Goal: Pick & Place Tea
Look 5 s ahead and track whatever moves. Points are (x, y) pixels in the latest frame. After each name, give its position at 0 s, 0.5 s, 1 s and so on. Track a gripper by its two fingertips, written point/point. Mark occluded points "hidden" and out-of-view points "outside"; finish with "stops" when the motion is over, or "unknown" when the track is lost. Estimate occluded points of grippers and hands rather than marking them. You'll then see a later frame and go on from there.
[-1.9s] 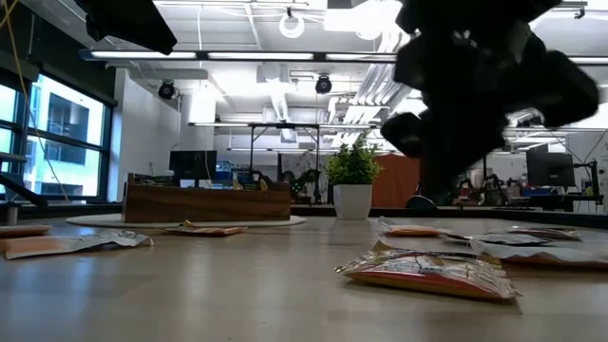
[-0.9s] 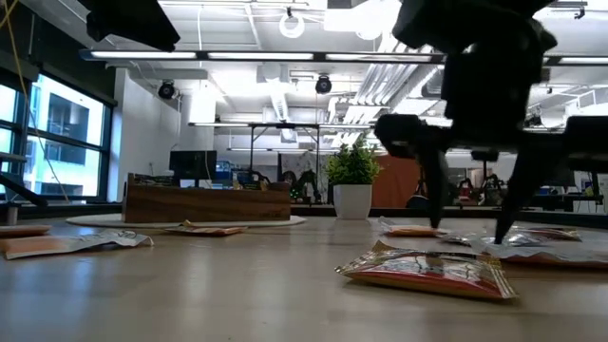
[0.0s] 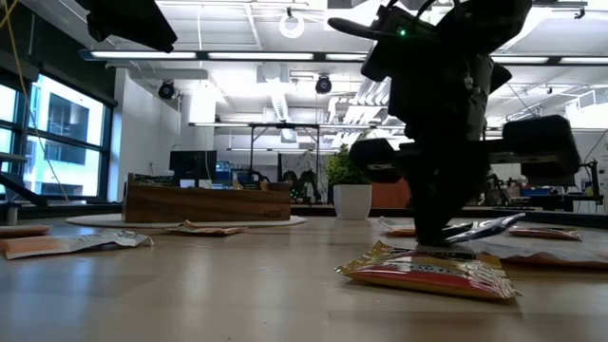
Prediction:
dark tea packet: (478, 231) (257, 76) (180, 136) (153, 176) (155, 188) stops
robot's left gripper: (172, 49)/(175, 41) (171, 51)/(174, 43) (174, 48)/(178, 41) (174, 48)/(177, 41) (174, 48)/(177, 42) (174, 49)/(177, 42) (173, 49)/(176, 42) (174, 48)/(177, 41) (180, 42)/(184, 34) stops
robot's right gripper: (432, 255)/(431, 255) (249, 50)/(249, 50) (149, 118)/(149, 118) (151, 141)/(151, 141) (141, 167)/(142, 162) (148, 165)/(150, 153) (284, 83)/(279, 80) (465, 49)/(453, 55) outside outside outside

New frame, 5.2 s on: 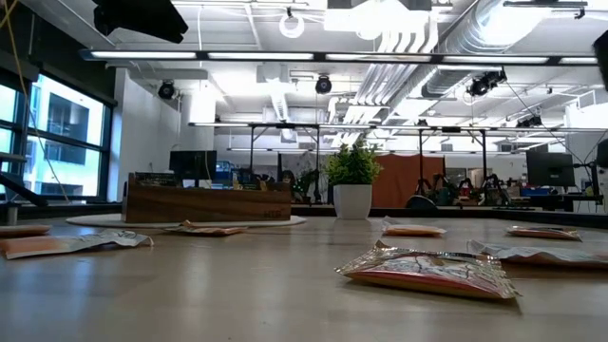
dark tea packet: hidden hidden (418, 115) (259, 105) (209, 137) (160, 170) (160, 175) (161, 180) stops
robot's left gripper: (182, 38)/(186, 30) (182, 38)/(186, 30) (182, 38)/(186, 30) (182, 39)/(186, 31) (183, 38)/(186, 30) (181, 39)/(185, 32) (181, 39)/(185, 31) (180, 40)/(183, 32) (170, 58)/(173, 46) (57, 150)/(64, 148) outside
robot's right gripper: outside outside (420, 114)/(419, 113) (266, 93)/(266, 93) (179, 133)/(179, 133) (171, 160)/(171, 159) (170, 162)/(169, 153) (181, 141)/(181, 127) (291, 125)/(286, 117) (290, 185)/(288, 183) (291, 183)/(291, 181)

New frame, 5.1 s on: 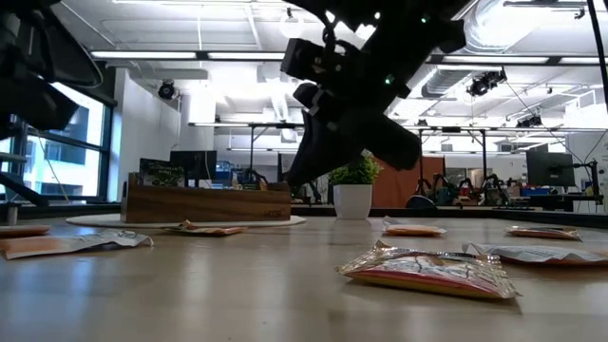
white and orange tea packet: (11, 231) (8, 218) (82, 179) (198, 119) (212, 160) (208, 187) stops
white and orange tea packet: (413, 229) (413, 229) (413, 229) (413, 229) (413, 229) (413, 229) (413, 229) (413, 229) (413, 229) (404, 228) (374, 212)
robot's left gripper: outside outside (64, 189)/(64, 189) (201, 124)/(201, 124) (200, 162)/(200, 162) (196, 169)/(193, 173) (222, 160)/(215, 167) (194, 125)/(185, 122) (193, 169)/(187, 165) (216, 161)/(214, 158) (220, 159)/(220, 156)
robot's right gripper: (291, 183)/(290, 182) (289, 184)/(289, 183) (289, 181)/(289, 181) (380, 169)/(380, 169) (431, 215)/(430, 215) (422, 213)/(421, 213) (418, 212)/(418, 212) (443, 222)/(442, 222) (401, 156)/(401, 156) (406, 240)/(402, 236) (390, 241)/(389, 240)

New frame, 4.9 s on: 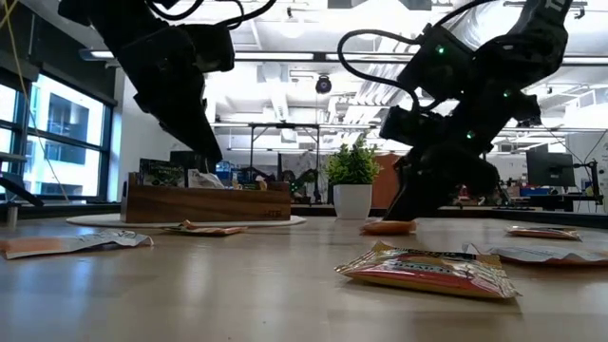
white and orange tea packet: (389, 227) (280, 116) (214, 153) (215, 184) (217, 192) stops
white and orange tea packet: (539, 255) (539, 255) (539, 255) (539, 255) (539, 255) (539, 255) (539, 255) (539, 255) (539, 255) (537, 255) (463, 238)
red and gold foil packet: (428, 272) (428, 272) (428, 272) (428, 272) (428, 272) (428, 272) (428, 272) (428, 272) (428, 272) (426, 272) (415, 270)
robot's left gripper: (217, 161)/(217, 158) (221, 87)/(224, 83) (207, 46)/(210, 40) (209, 52)/(212, 46) (209, 52)/(212, 46) (210, 51)/(212, 45) (207, 49)/(207, 40) stops
robot's right gripper: (398, 248)/(398, 247) (282, 107)/(282, 105) (213, 136)/(213, 136) (211, 173)/(210, 170) (204, 160)/(206, 149) (240, 117)/(241, 110) (392, 82)/(391, 83) (458, 67)/(447, 74) (507, 165)/(450, 161) (512, 232)/(452, 222) (457, 265)/(447, 263)

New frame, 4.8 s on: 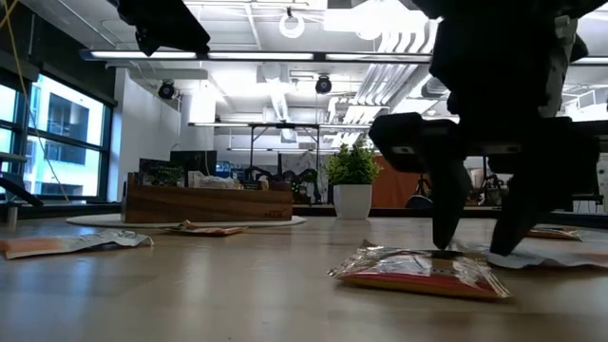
dark tea packet: (161, 181) (161, 181) (161, 181) (161, 181) (161, 181) (161, 181) (161, 181) (162, 181) (163, 182) (163, 182) (174, 188)
white and orange tea packet: (532, 256) (359, 213) (237, 129) (227, 149) (217, 169) (209, 185) (209, 186) (208, 188) (209, 185) (210, 185) (223, 187)
red and gold foil packet: (420, 272) (408, 268) stops
wooden tea box: (207, 202) (207, 202) (207, 202) (207, 202) (207, 202) (207, 202) (207, 202) (207, 202) (209, 202) (208, 202) (219, 202)
robot's left gripper: (207, 50)/(207, 40) (203, 56)/(202, 48) (207, 69)/(207, 63) (208, 67)/(210, 62) (209, 65)/(212, 60) (211, 62)/(211, 54) (217, 56)/(218, 47) (219, 53)/(220, 44) (202, 74)/(205, 67) (191, 154)/(192, 154) (201, 185)/(201, 185)
robot's right gripper: (498, 272)/(449, 260) (341, 183)/(337, 181) (255, 115)/(255, 115) (232, 147)/(232, 147) (228, 149)/(230, 148) (207, 136)/(213, 134) (203, 156)/(204, 156) (208, 173)/(208, 173) (213, 184)/(213, 184) (254, 53)/(254, 53) (366, 38)/(366, 38)

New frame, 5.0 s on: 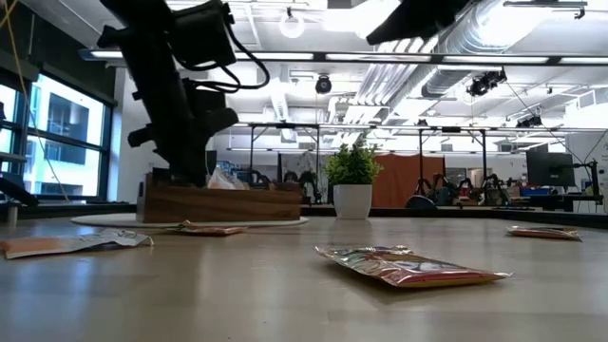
white and orange tea packet: (76, 243) (76, 243) (76, 243) (76, 243) (76, 243) (76, 243) (77, 244) (85, 241) (124, 223) (198, 190) (225, 179)
robot's left gripper: (201, 185)/(201, 185) (212, 177)/(212, 177) (214, 180)/(214, 180) (232, 169)/(232, 169) (177, 100)/(177, 100) (139, 49)/(139, 49) (142, 173)/(119, 164) (138, 257)/(113, 261) (186, 187)/(184, 187) (229, 154)/(229, 154) (224, 160)/(224, 160)
robot's right gripper: (366, 38)/(366, 38) (365, 20)/(365, 20) stops

